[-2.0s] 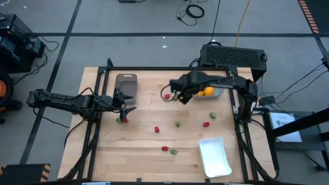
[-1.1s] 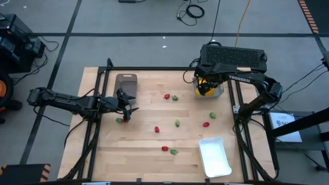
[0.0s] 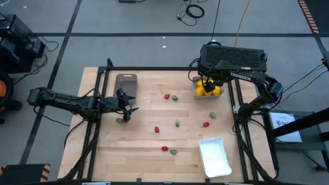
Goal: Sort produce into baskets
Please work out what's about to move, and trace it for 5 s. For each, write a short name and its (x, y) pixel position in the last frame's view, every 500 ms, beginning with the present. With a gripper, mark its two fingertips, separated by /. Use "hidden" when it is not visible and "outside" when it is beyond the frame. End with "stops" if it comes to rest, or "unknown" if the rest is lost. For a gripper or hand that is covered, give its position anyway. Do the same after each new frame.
robot's left gripper: (136, 98)/(139, 108) (136, 98)/(139, 108) (136, 99)/(139, 108) (137, 108)/(139, 117) (126, 110)/(129, 119) (124, 115)/(125, 124) (124, 116)/(125, 125) (124, 119)/(125, 122) (131, 99)/(132, 102) (126, 83)/(127, 86) (122, 79)/(123, 82)
robot's right gripper: (215, 87)/(224, 82) (196, 79)/(205, 74) (178, 103)/(186, 95) (178, 111)/(185, 103) (179, 112)/(186, 103) (176, 114)/(182, 105) stops

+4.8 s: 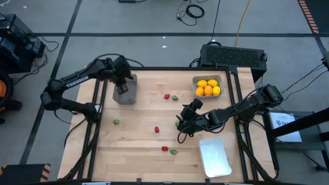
robot's left gripper: (123, 80)/(124, 82) (121, 78)/(123, 84) (132, 88)/(134, 94) (153, 120)/(149, 127) (161, 131)/(156, 137) (160, 128)/(156, 134) (160, 129)/(156, 135) (157, 129)/(156, 132) (143, 103)/(141, 107) (126, 82)/(127, 85) (122, 83)/(124, 89)

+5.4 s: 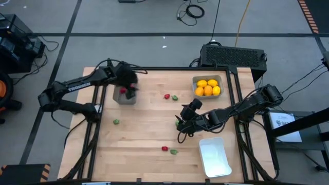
small red pepper: (167, 97) (167, 97) (167, 97) (167, 96) (165, 95) (153, 92) (132, 87) hidden (131, 91) (133, 89) (134, 88)
robot's left gripper: (136, 82)/(138, 90) (163, 90)/(165, 97) (165, 92)/(168, 98) (166, 93)/(168, 99) (167, 95)/(168, 98) (152, 91)/(153, 94) (125, 88)/(127, 91) (123, 90)/(125, 95) (134, 91)/(137, 98) (158, 104)/(158, 112) (183, 122)/(180, 130)
robot's right gripper: (176, 115)/(182, 105) (176, 115)/(182, 105) (176, 115)/(182, 105) (176, 115)/(182, 105) (176, 115)/(182, 105) (176, 115)/(182, 105) (176, 115)/(181, 105) (175, 115)/(181, 105) (175, 115)/(181, 105) (180, 120)/(184, 110) (199, 119)/(206, 111)

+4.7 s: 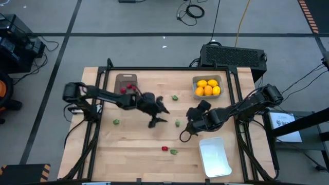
robot's left gripper: (170, 114)/(168, 122) (193, 121)/(190, 129) (203, 121)/(202, 128) (208, 121)/(208, 129) (209, 122)/(210, 129) (207, 121)/(209, 128) (207, 122)/(207, 125) (190, 106)/(189, 109) (155, 89)/(155, 91) (124, 81)/(125, 83) (120, 81)/(122, 85)
robot's right gripper: (188, 119)/(193, 110) (207, 121)/(215, 114) (216, 128)/(225, 122) (217, 130)/(226, 125) (216, 130)/(226, 125) (216, 130)/(226, 125) (215, 130)/(225, 125) (211, 127)/(221, 122) (198, 122)/(207, 116) (196, 122)/(204, 114) (195, 120)/(203, 112)

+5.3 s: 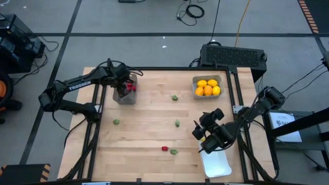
small red pepper: (165, 149) (165, 149) (165, 149) (165, 149) (165, 149) (165, 149) (165, 148) (156, 130) (131, 98) (126, 91) (127, 94)
robot's left gripper: (120, 81)/(123, 87) (138, 98)/(139, 104) (159, 128)/(156, 135) (165, 142)/(160, 151) (168, 144)/(163, 154) (168, 144)/(164, 153) (167, 146)/(165, 150) (159, 133)/(158, 136) (125, 87)/(126, 89) (121, 85)/(122, 89) (124, 85)/(126, 91)

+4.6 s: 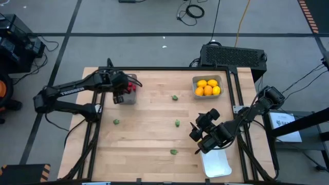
small green pepper: (116, 122) (116, 122) (116, 122) (116, 122) hidden hidden hidden (156, 129) (170, 137) (194, 149) (208, 153)
robot's left gripper: (121, 85)/(122, 90) (127, 87)/(128, 94) (136, 107)/(135, 114) (120, 114)/(122, 120) (115, 116)/(117, 122) (112, 119)/(115, 125) (114, 121)/(115, 124) (145, 128)/(145, 130) (171, 138)/(170, 140) (196, 150)/(195, 153) (211, 154)/(209, 157)
robot's right gripper: (191, 122)/(199, 114) (191, 121)/(199, 113) (190, 120)/(198, 112) (189, 121)/(197, 113) (189, 121)/(197, 113) (189, 121)/(197, 113) (189, 121)/(196, 113) (189, 121)/(196, 113) (193, 119)/(200, 111) (206, 130)/(213, 121) (224, 146)/(232, 137)

